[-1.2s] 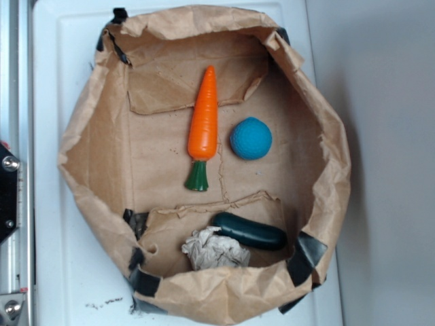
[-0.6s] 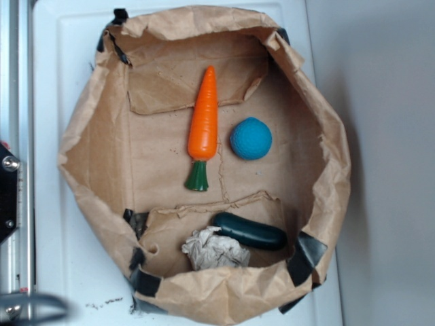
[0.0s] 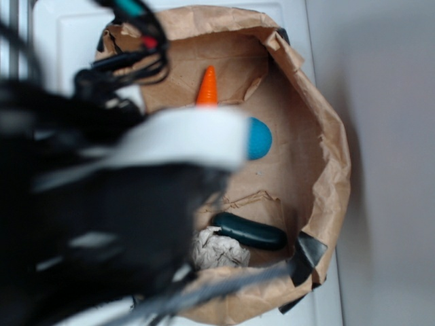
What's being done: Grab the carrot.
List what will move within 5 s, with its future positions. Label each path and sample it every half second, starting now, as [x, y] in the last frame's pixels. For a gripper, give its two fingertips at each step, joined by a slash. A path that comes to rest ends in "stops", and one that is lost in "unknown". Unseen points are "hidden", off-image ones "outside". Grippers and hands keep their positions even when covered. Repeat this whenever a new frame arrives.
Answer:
orange toy carrot: [203, 131] [203, 131] [203, 131] [203, 131] [203, 131] [211, 131] [223, 130] [235, 130] [242, 128] stops
blue dimpled ball: [251, 139] [251, 139] hidden hidden [251, 139] [256, 140] [264, 143] [272, 146] [274, 147] [271, 144] [271, 143]
black robot gripper: [119, 153]/[112, 238] [175, 110]/[171, 206] [198, 119]/[196, 202] [204, 116]/[209, 190] [198, 105]/[214, 172] [198, 105]/[221, 165] [204, 113]/[229, 166] [209, 121]/[237, 166] [205, 130]/[238, 169] [203, 135]/[235, 171] [218, 121]/[242, 163]

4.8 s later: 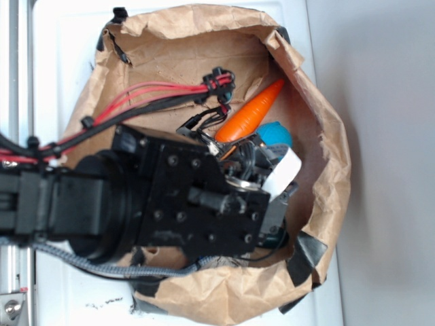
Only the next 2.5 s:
orange toy carrot: [239, 128] [239, 128] [239, 128] [238, 126] [228, 120] [222, 110]
black robot gripper: [207, 136]/[237, 171] [229, 107]/[248, 153] [231, 113]/[250, 143] [230, 116]/[251, 134] [220, 107]/[243, 128] [214, 94]/[240, 118]

